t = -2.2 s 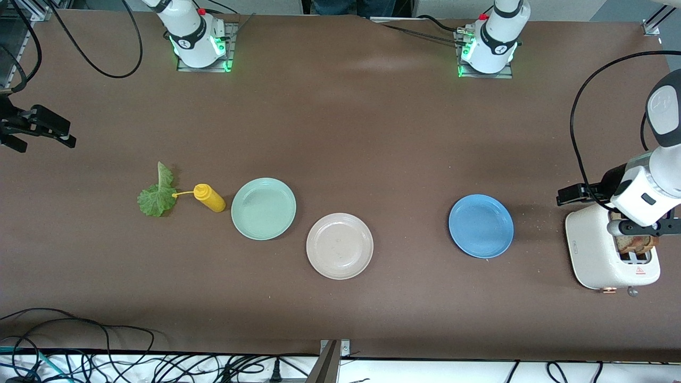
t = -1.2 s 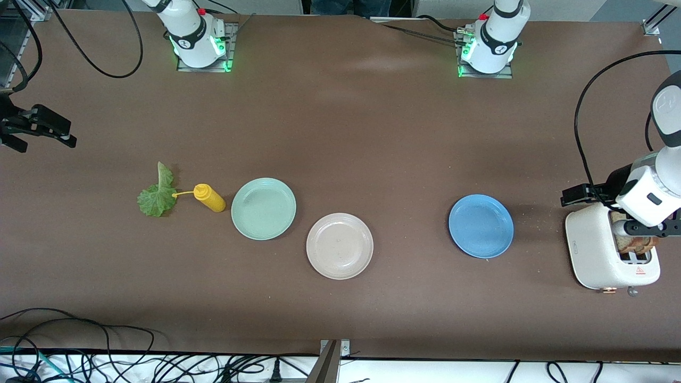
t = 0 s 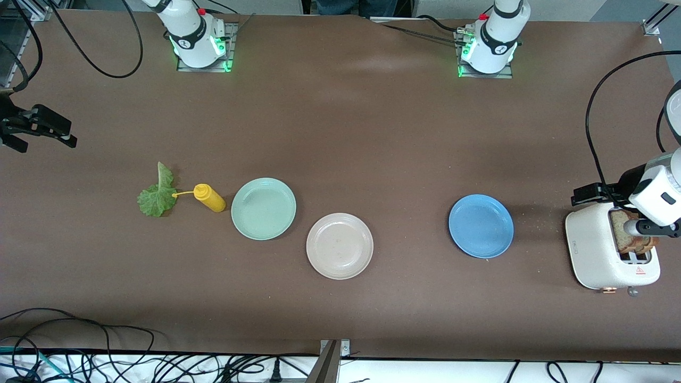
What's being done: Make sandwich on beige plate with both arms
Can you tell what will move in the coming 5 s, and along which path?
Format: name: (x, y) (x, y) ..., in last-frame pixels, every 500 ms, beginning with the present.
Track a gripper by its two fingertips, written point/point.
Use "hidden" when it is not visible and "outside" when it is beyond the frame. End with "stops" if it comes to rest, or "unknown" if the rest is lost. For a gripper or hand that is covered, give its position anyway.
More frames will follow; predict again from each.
robot's left gripper: (574, 201)/(613, 202) (572, 201)/(611, 202) (569, 202)/(608, 202) (570, 206)/(608, 206) (569, 206)/(607, 207) (569, 206)/(607, 207) (568, 207)/(606, 207) (568, 207)/(606, 207) (584, 213)/(622, 213) (620, 218)/(659, 215) (625, 224)/(663, 223)

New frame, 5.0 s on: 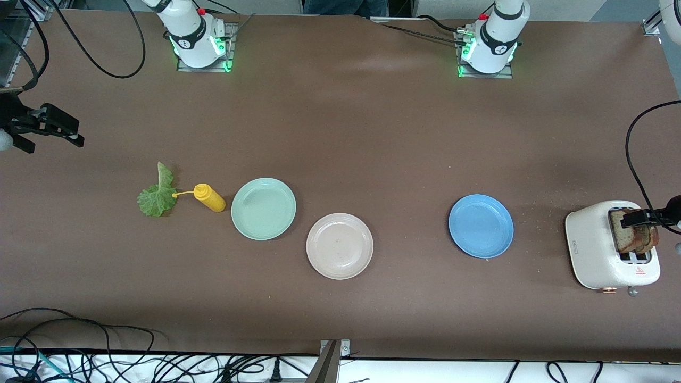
slice of bread: (626, 232) (626, 232) (626, 232) (626, 232) (626, 232) (627, 232) (629, 233) (630, 232) (560, 228) (465, 229) (387, 242)
robot's left gripper: (625, 224)/(662, 223) (618, 222)/(650, 221) (618, 222)/(642, 221) (620, 223)/(644, 223) (621, 224)/(645, 223) (619, 224)/(635, 224) (628, 226)/(632, 226) (642, 223)/(647, 223) (586, 215)/(589, 214) (470, 220)/(472, 219) (383, 237)/(385, 235)

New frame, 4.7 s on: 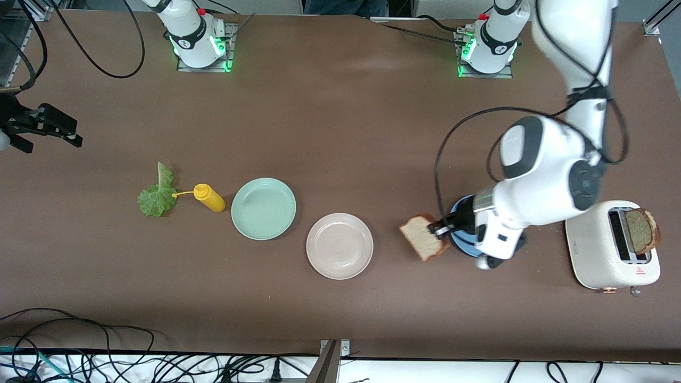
slice of bread: (424, 237) (360, 245) (333, 246) (330, 243) (334, 242) (338, 242) stops
robot's left gripper: (426, 229)/(428, 228) (363, 236)/(365, 235) (335, 237)/(337, 235) (329, 233)/(332, 231) (324, 237)/(342, 226) (332, 227)/(355, 214) (344, 227)/(368, 216) (385, 244)/(411, 230) (441, 240)/(472, 228) (522, 215)/(561, 210) (566, 211)/(606, 211)
robot's right gripper: (33, 148)/(78, 143) (34, 148)/(79, 143) (34, 148)/(79, 143) (34, 148)/(80, 143) (34, 148)/(79, 143) (34, 148)/(79, 143) (34, 148)/(79, 143) (34, 148)/(79, 143) (47, 150)/(88, 145) (64, 148)/(101, 145) (91, 162)/(123, 160)

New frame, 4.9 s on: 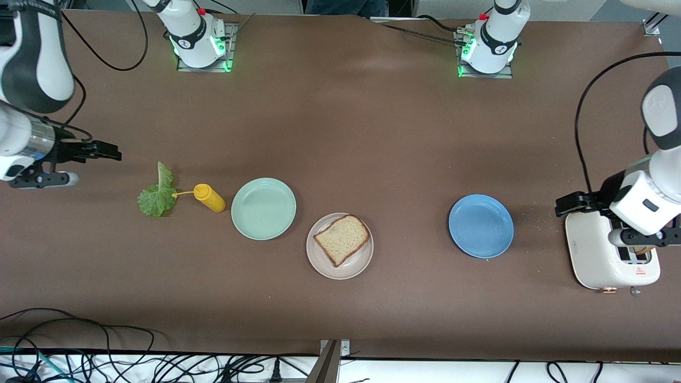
green lettuce leaf: (159, 194) (159, 194) (158, 194) (158, 194) (159, 196) (159, 204) (132, 200) (147, 197) (206, 203) (275, 223) (322, 237)
robot's left gripper: (559, 211)/(599, 211) (576, 204)/(614, 206) (594, 204)/(633, 209) (589, 203)/(629, 207) (571, 204)/(611, 207) stops
robot's right gripper: (85, 159)/(118, 157) (120, 168)/(149, 167) (139, 177)/(164, 176) (156, 179)/(164, 179) (156, 180)/(163, 179) (160, 188)/(162, 188) (125, 180)/(128, 180) (145, 171)/(149, 171) (214, 180)/(217, 181) (312, 202)/(315, 203) (339, 219)/(341, 220)

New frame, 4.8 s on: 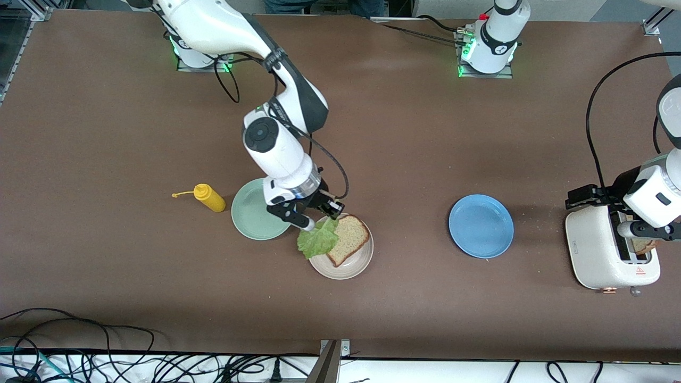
green lettuce leaf: (319, 235) (326, 239) (334, 244) stops
robot's left gripper: (568, 205)/(607, 207) (568, 205)/(607, 207) (568, 205)/(607, 207) (571, 205)/(610, 207) (581, 206)/(620, 207) stops
robot's right gripper: (332, 217)/(334, 218) (340, 229)/(342, 230) (342, 231)/(349, 232) (321, 222)/(349, 225) (251, 208)/(286, 206) (172, 198)/(209, 190) (122, 195)/(156, 181) (118, 200)/(141, 179) (139, 201)/(152, 176) (154, 201)/(162, 175) (189, 208)/(193, 181)

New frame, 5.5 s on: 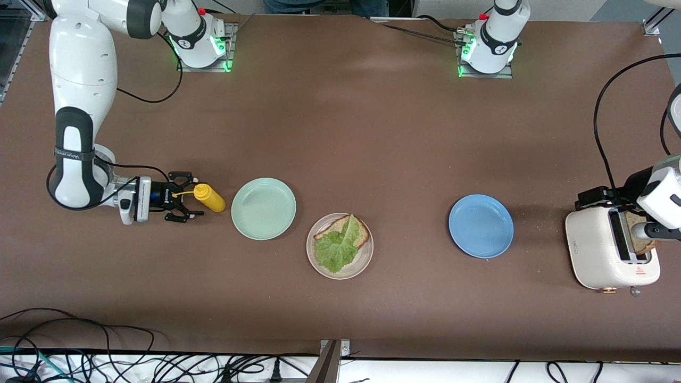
yellow mustard bottle: (209, 197) (207, 199) (206, 201) (198, 212) (207, 224) (242, 230) (278, 223) (278, 218) (265, 222) (251, 226) (243, 229)
robot's left gripper: (578, 206)/(617, 207) (576, 206)/(615, 208) (575, 206)/(614, 208) (574, 207)/(613, 208) (574, 207)/(613, 208) (574, 207)/(613, 208) (574, 207)/(612, 208) (574, 207)/(612, 208) (578, 207)/(617, 208) (634, 202)/(677, 204) (663, 195)/outside
robot's right gripper: (203, 212)/(206, 185) (217, 211)/(219, 186) (218, 203)/(219, 197) (209, 213)/(210, 208) (213, 224)/(214, 220) (247, 232)/(250, 229) (280, 224)/(282, 221) (283, 223)/(284, 220) (283, 224)/(283, 221) (259, 235)/(261, 231) (214, 236)/(216, 232)

